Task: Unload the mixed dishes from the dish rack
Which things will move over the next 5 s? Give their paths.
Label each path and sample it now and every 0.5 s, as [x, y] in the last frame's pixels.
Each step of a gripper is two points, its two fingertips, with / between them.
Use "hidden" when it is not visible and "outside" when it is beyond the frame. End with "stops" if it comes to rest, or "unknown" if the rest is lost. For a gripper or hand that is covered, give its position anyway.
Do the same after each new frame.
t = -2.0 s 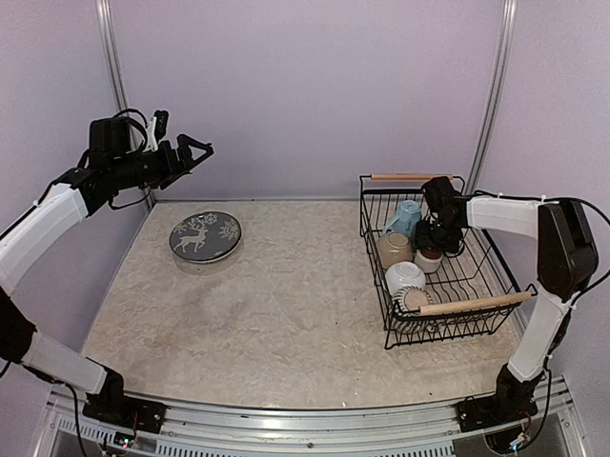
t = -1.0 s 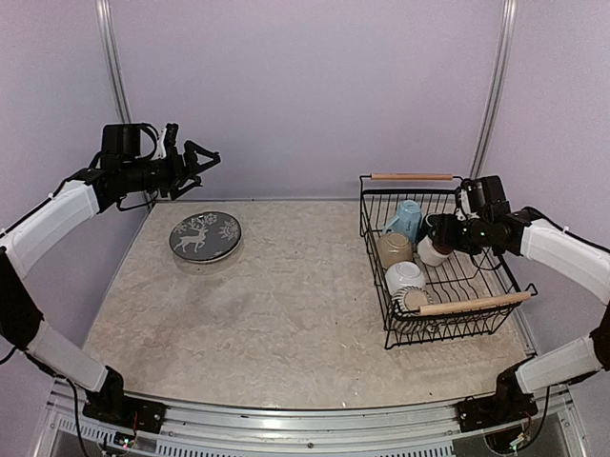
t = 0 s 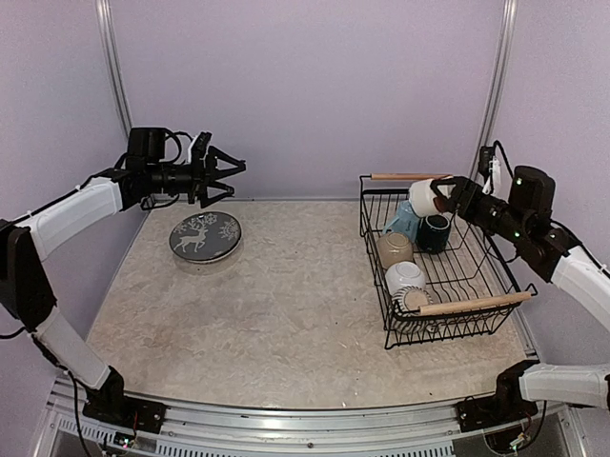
white cup with brown base: [429, 197] [364, 201] [323, 209] [310, 209] [308, 214] [299, 218] [226, 208] [131, 232] [141, 250] [150, 266] [150, 266]
robot's left gripper: [234, 190]/[245, 168] [285, 211]/[284, 185] [300, 219]/[296, 194] [301, 213]/[296, 197] [302, 211]/[301, 205] [298, 210]/[298, 208] [223, 197]/[225, 196] [137, 225]/[138, 224] [147, 252]/[148, 250] [154, 253]/[158, 247] [147, 237]/[165, 219]
robot's right gripper: [432, 185]/[447, 193] [362, 194]/[374, 201] [324, 199]/[335, 204] [315, 200]/[323, 202] [312, 205]/[322, 207] [320, 212]/[340, 217] [363, 199]/[390, 208] [375, 202]/[403, 211] [375, 202]/[404, 211] [376, 204]/[404, 213] [383, 205]/[412, 215]

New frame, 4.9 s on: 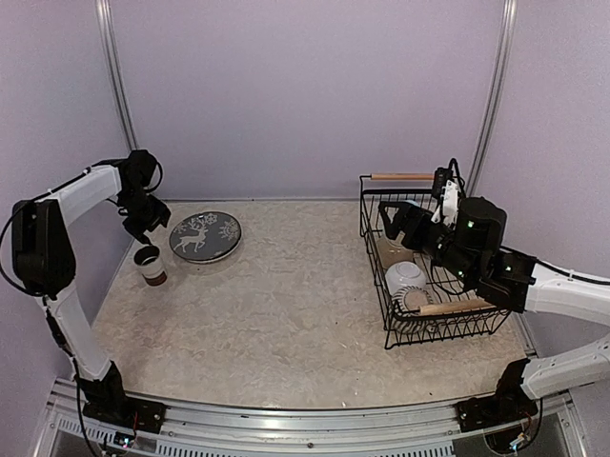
robot's left gripper: [149, 243]/[164, 227] [168, 202]/[192, 184] [190, 185]/[212, 167] [199, 189]/[219, 170] [204, 196]/[224, 176] [214, 197]/[236, 176] stops
robot's right gripper: [381, 205]/[410, 214] [397, 214]/[430, 222] [401, 222]/[437, 230] [401, 205]/[435, 215] [389, 210]/[421, 217] [397, 205]/[428, 213] [394, 199]/[423, 208] [396, 212]/[424, 218] [398, 212]/[422, 217] [396, 209]/[421, 214] [398, 201]/[423, 207]

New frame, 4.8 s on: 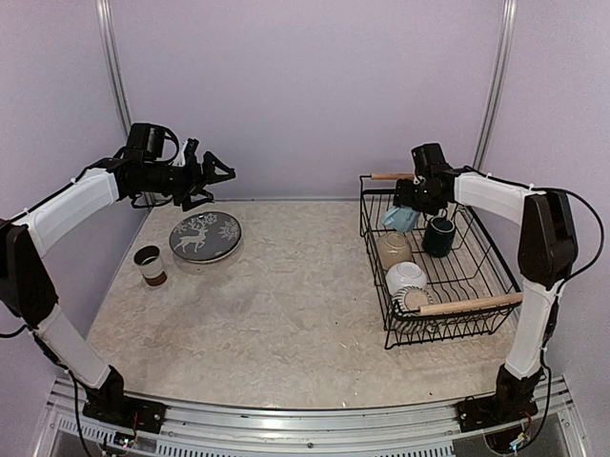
light blue mug: [403, 213] [412, 213] [415, 206] [391, 200] [334, 208] [304, 214] [303, 219] [296, 229] [279, 233] [254, 256] [252, 262]
robot's left gripper: [213, 196]/[234, 175] [217, 198]/[237, 176] [237, 202]/[252, 177] [270, 213]/[273, 180] [281, 215]/[279, 185] [289, 215]/[286, 192] [299, 219]/[297, 210] [295, 217]/[294, 213] [285, 223]/[287, 220] [265, 255]/[268, 254] [259, 260]/[264, 260]
robot's right gripper: [396, 198]/[420, 205] [411, 195]/[433, 207] [427, 201]/[442, 218] [395, 184]/[405, 199] [323, 195]/[333, 207] [307, 200]/[317, 210] [308, 206]/[316, 216] [313, 210]/[327, 222] [346, 200]/[376, 208] [384, 190]/[419, 198] [390, 201]/[426, 209]

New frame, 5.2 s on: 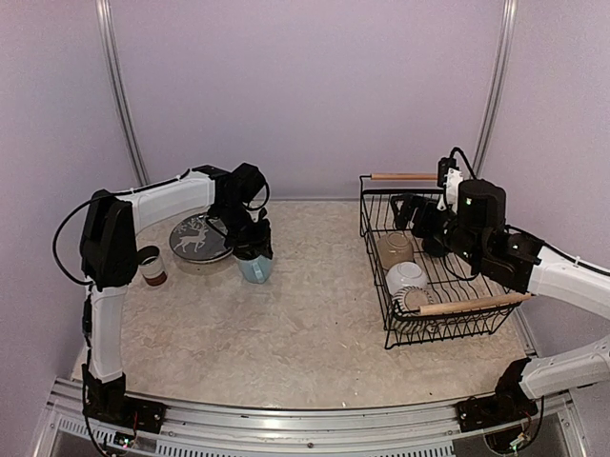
dark green mug: [438, 237] [438, 237] [438, 237] [438, 237] [438, 237] [438, 237] [438, 237] [436, 238] [432, 231] [429, 220] [425, 209]
robot's left gripper: [256, 260]/[271, 258] [251, 250]/[281, 245] [251, 237]/[283, 230] [241, 174]/[269, 160] [219, 167]/[244, 155] [215, 163]/[237, 149] [217, 165]/[239, 151] [219, 168]/[239, 152] [223, 173]/[242, 155] [228, 178]/[246, 159] [241, 185]/[254, 162]
robot's right gripper: [393, 199]/[428, 207] [396, 201]/[433, 209] [399, 208]/[438, 213] [431, 221]/[468, 227] [424, 225]/[458, 230] [426, 227]/[458, 233] [424, 226]/[456, 232] [424, 225]/[451, 230] [424, 225]/[451, 232] [423, 211]/[446, 224] [426, 188]/[443, 203]

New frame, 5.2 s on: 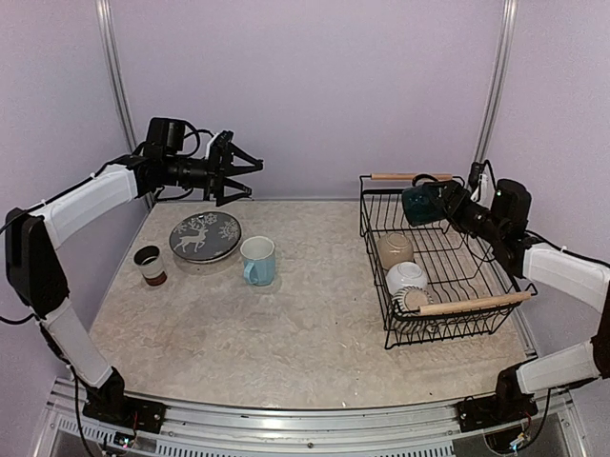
dark green mug: [423, 204] [372, 205] [321, 207] [308, 213] [298, 212] [288, 217] [254, 230] [222, 249] [213, 265] [215, 283] [216, 282]
robot's left gripper: [251, 191]/[262, 167] [290, 213]/[293, 190] [298, 214]/[297, 193] [302, 214]/[300, 200] [299, 203]/[298, 201] [292, 209]/[292, 207] [277, 222]/[279, 221] [233, 238]/[236, 237] [224, 261]/[226, 259] [223, 275]/[230, 268] [214, 267]/[236, 246]
robot's right gripper: [423, 186]/[437, 202] [360, 187]/[371, 200] [321, 190]/[331, 200] [304, 202]/[315, 209] [302, 201]/[311, 208] [325, 196]/[348, 204] [367, 187]/[403, 194] [394, 187]/[432, 195] [390, 195]/[429, 201] [388, 198]/[427, 203] [391, 206]/[430, 209]

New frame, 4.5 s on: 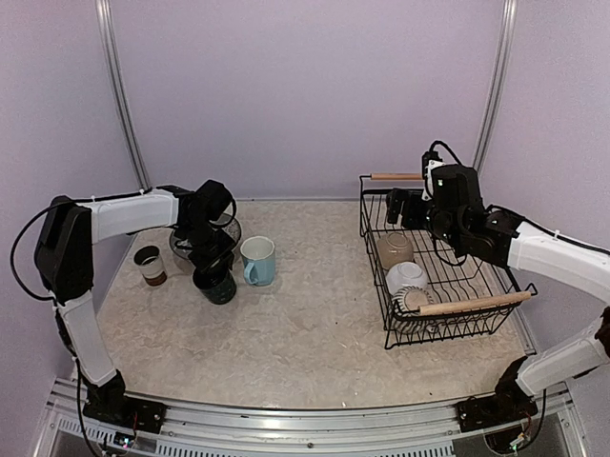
striped bowl: [413, 308] [413, 308] [413, 308] [413, 308] [413, 308] [413, 308] [413, 308] [414, 309] [418, 309] [426, 306] [431, 305]
robot's left gripper: [223, 274]/[230, 269] [215, 269]/[236, 249] [206, 235]/[233, 211] [218, 202]/[245, 179] [232, 203]/[260, 182] [237, 208]/[265, 190] [240, 212]/[268, 194] [242, 213]/[271, 195] stops
robot's right gripper: [388, 198]/[427, 203] [390, 205]/[430, 209] [391, 213]/[430, 215] [389, 219]/[427, 222] [383, 242]/[418, 243] [387, 251]/[423, 250] [393, 264]/[429, 261] [392, 300]/[427, 291] [403, 295]/[438, 289] [405, 283]/[443, 277] [400, 280]/[425, 271]

